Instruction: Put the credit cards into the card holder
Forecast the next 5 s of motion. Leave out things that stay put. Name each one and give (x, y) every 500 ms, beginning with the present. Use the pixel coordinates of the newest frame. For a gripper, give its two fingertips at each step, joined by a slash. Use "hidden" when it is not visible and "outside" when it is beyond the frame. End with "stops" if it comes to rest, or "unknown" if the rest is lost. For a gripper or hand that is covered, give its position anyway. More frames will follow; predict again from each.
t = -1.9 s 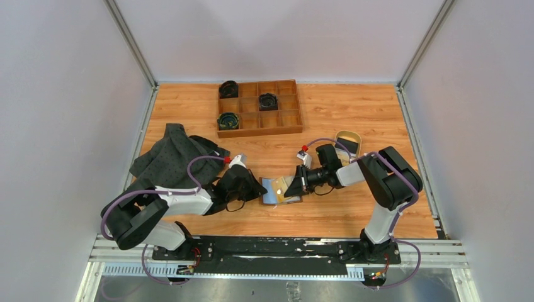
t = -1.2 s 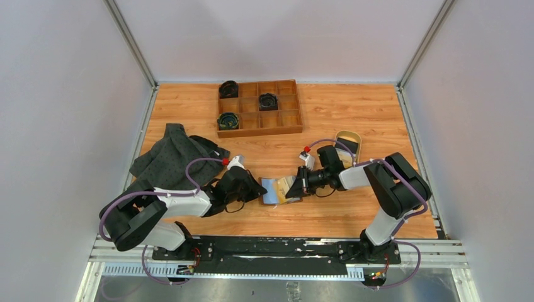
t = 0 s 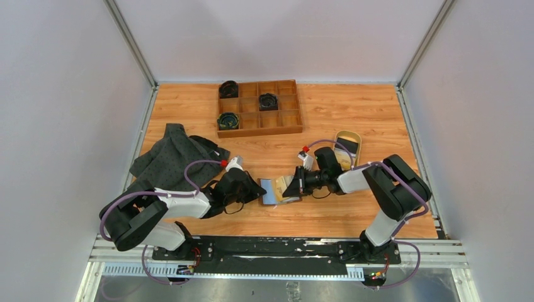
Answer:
robot's right gripper: (283, 195)/(283, 195) (279, 198)/(279, 198) (275, 197)/(280, 197) (275, 196)/(283, 195) (275, 197)/(284, 194) (276, 197)/(285, 194) (275, 198)/(285, 194) (273, 202)/(283, 195) (274, 206)/(283, 196) (278, 204)/(286, 194) (282, 201)/(288, 194)

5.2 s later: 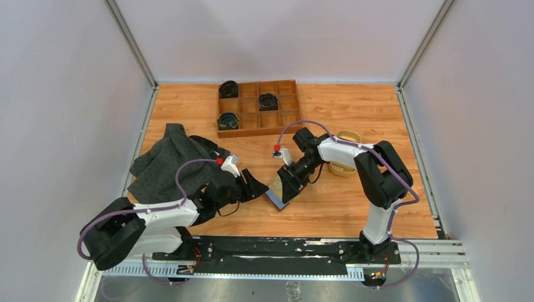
robot's left gripper: (260, 189)/(268, 186) (258, 187)/(265, 185) (256, 187)/(264, 185) (254, 187)/(265, 184) (252, 187)/(267, 184) (252, 187)/(267, 184) (253, 189)/(268, 186) (256, 194)/(268, 189) (263, 199)/(273, 194) stops
robot's right gripper: (283, 202)/(289, 194) (285, 203)/(290, 194) (287, 203)/(291, 194) (288, 203)/(292, 194) (289, 203)/(293, 193) (289, 202)/(293, 191) (289, 200)/(292, 186) (288, 198)/(290, 182) (284, 197)/(286, 182) (283, 203)/(284, 191) (284, 204)/(283, 193)

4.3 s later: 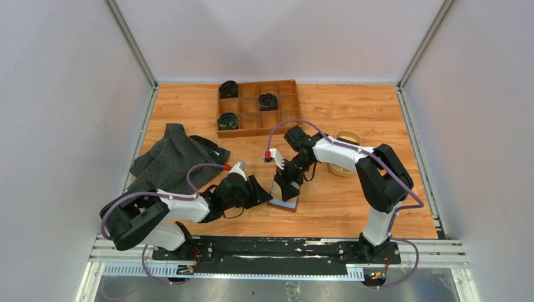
robot's left gripper: (265, 199)/(272, 196) (266, 198)/(274, 195) (265, 200)/(273, 197) (269, 208)/(278, 203) (271, 195)/(275, 193) (273, 190)/(276, 188) (275, 188)/(281, 184) (275, 188)/(280, 184) (273, 187)/(280, 183) (276, 174)/(281, 172) (270, 152)/(278, 151)
robot's right gripper: (283, 200)/(284, 188) (284, 207)/(284, 196) (285, 199)/(284, 186) (285, 197)/(286, 184) (286, 196)/(288, 185) (285, 197)/(288, 188) (285, 191)/(289, 180) (283, 196)/(286, 188) (284, 192)/(287, 181) (297, 177)/(300, 166) (309, 174)/(314, 151)

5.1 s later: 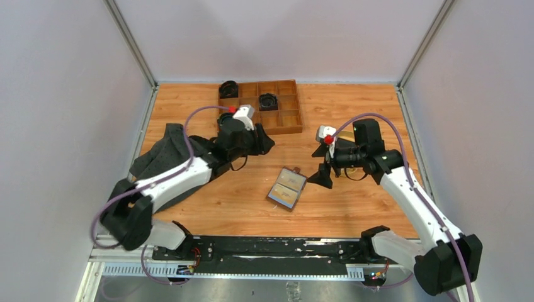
robot's left gripper: (264, 142)/(273, 142) (239, 161)/(255, 164) (258, 207)/(270, 204) (268, 196)/(275, 194) (262, 175)/(271, 174) (243, 162)/(260, 165) (258, 181)/(274, 183) (259, 183)/(277, 186) (265, 184)/(277, 186) (270, 183)/(282, 185) (271, 182)/(284, 183)
robot's right gripper: (307, 179)/(311, 157) (300, 176)/(306, 164) (299, 177)/(305, 172) (302, 186)/(304, 184) (307, 183)/(311, 177) (304, 173)/(306, 156) (303, 178)/(306, 163) (302, 178)/(306, 166) (300, 181)/(302, 176) (296, 184)/(298, 181) (294, 186)/(296, 184)

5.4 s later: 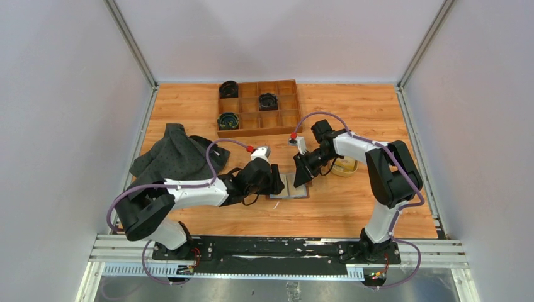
robot's left gripper: (271, 184)/(283, 185) (271, 187)/(283, 187) (273, 187)/(285, 188) (279, 186)/(290, 185) (284, 181)/(295, 180) (289, 182)/(299, 181) (290, 180)/(301, 179) (291, 179)/(300, 178) stops

